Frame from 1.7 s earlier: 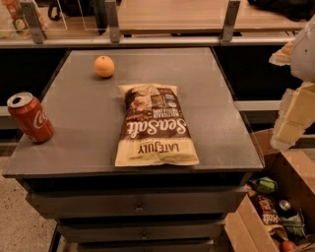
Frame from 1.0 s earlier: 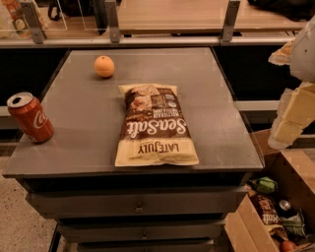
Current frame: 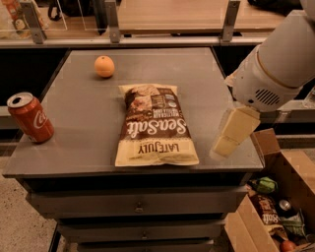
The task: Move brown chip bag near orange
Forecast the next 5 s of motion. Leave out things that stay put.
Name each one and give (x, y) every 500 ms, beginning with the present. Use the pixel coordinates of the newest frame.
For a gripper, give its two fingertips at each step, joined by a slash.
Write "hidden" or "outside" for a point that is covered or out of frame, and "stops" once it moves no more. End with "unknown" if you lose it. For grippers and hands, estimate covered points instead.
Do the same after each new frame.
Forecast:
brown chip bag: (155, 126) (155, 126) (155, 126) (155, 126) (155, 126) (155, 126) (155, 126) (155, 126) (155, 124) (155, 118) (157, 106)
robot gripper: (216, 157)/(226, 82) (192, 170)/(204, 96) (172, 183)/(185, 111) (162, 185)/(178, 115) (158, 181)/(174, 112) (159, 174)/(175, 109) (165, 168)/(183, 109) (166, 167)/(180, 123) (163, 162)/(170, 143) (165, 146)/(169, 139) (172, 121)/(175, 115)

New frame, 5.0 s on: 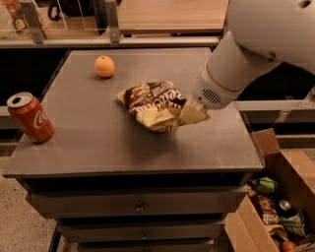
brown chip bag: (157, 106) (166, 89) (168, 70) (164, 47) (158, 26) (154, 13) (154, 6) (154, 3) (152, 3) (149, 5) (146, 10)
robot gripper: (172, 121)/(175, 115) (179, 92)/(179, 86) (180, 61)/(179, 55) (176, 30)/(175, 24) (170, 6)/(168, 1) outside outside outside outside outside outside

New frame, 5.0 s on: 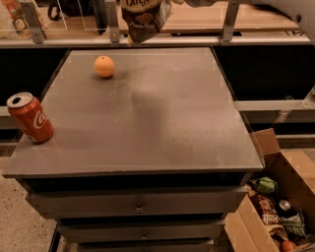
brown chip bag: (146, 10) (141, 16) (142, 18) (145, 19) (144, 24) (140, 30) (136, 36) (131, 44) (125, 51) (127, 60) (129, 68)
orange: (104, 66) (104, 66) (104, 66) (104, 66) (104, 66) (104, 66) (104, 66) (103, 66) (97, 66) (85, 64) (73, 61)
robot gripper: outside (152, 4)/(151, 1) (154, 5)/(153, 1) (157, 6)/(156, 2) (154, 11)/(154, 7) (150, 18)/(150, 13) (145, 25)/(145, 20) (139, 37)/(142, 26) (136, 55)/(147, 26) (145, 55)/(155, 28) (154, 55)/(163, 31)

